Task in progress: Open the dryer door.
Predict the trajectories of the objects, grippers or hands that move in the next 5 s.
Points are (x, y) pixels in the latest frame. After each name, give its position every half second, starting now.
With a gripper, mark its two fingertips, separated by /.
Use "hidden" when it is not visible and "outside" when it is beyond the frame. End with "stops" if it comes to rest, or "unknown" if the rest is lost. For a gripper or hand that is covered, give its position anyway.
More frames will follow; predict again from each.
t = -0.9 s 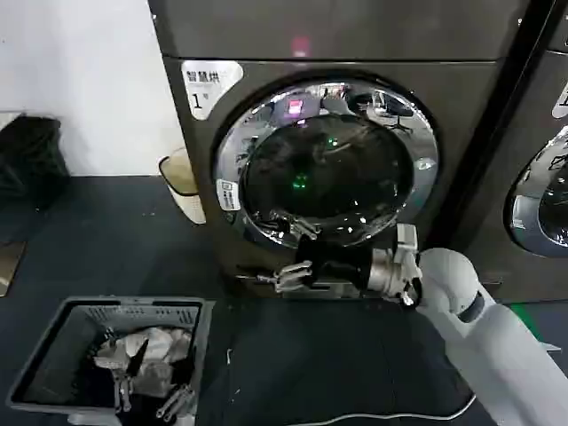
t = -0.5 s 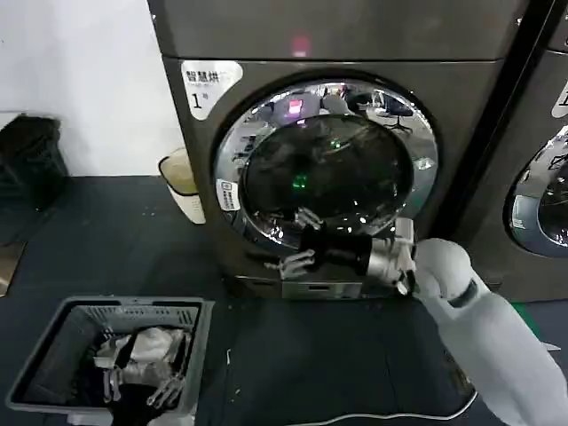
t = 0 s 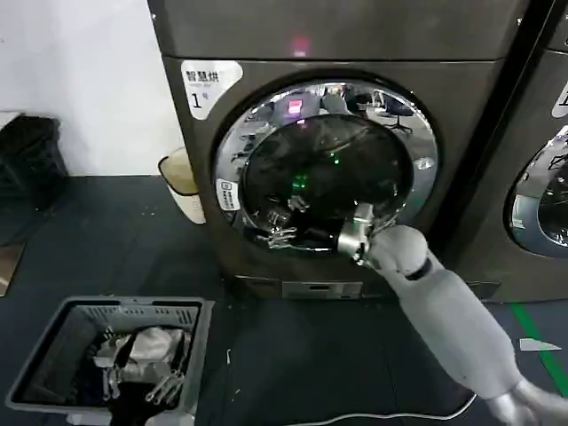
round glass dryer door: (326, 166) (326, 166) (326, 166) (326, 177) (333, 198) (347, 220) (365, 234) (403, 247) (442, 259) (480, 266) (513, 254)
left gripper: (132, 335)/(186, 335) (130, 333)/(182, 333) (132, 333)/(183, 332) (129, 328)/(177, 333) (131, 304)/(171, 314) (145, 271)/(177, 283) (197, 238)/(224, 252) (266, 248)/(291, 271) (336, 259)/(357, 289) (400, 264)/(421, 301) (445, 251)/(472, 286)
right gripper: (245, 233)/(268, 199) (237, 229)/(258, 198) (224, 229)/(245, 200) (229, 255)/(242, 217) (261, 304)/(260, 256) (304, 351)/(292, 297) (364, 358)/(357, 300) outside outside outside outside

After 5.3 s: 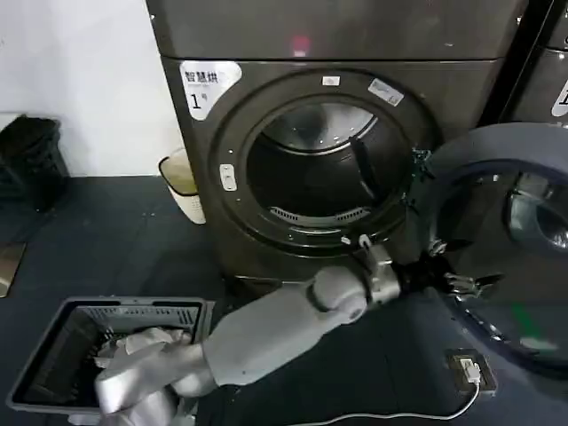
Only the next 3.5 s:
round glass dryer door: (532, 247) (541, 226) (542, 214) stops
left gripper: (472, 242)/(502, 277) (468, 218)/(500, 242) (423, 188)/(463, 216) (314, 184)/(348, 217) (209, 229)/(230, 260) (137, 291)/(147, 322) (106, 330)/(105, 359) (102, 332)/(98, 362)

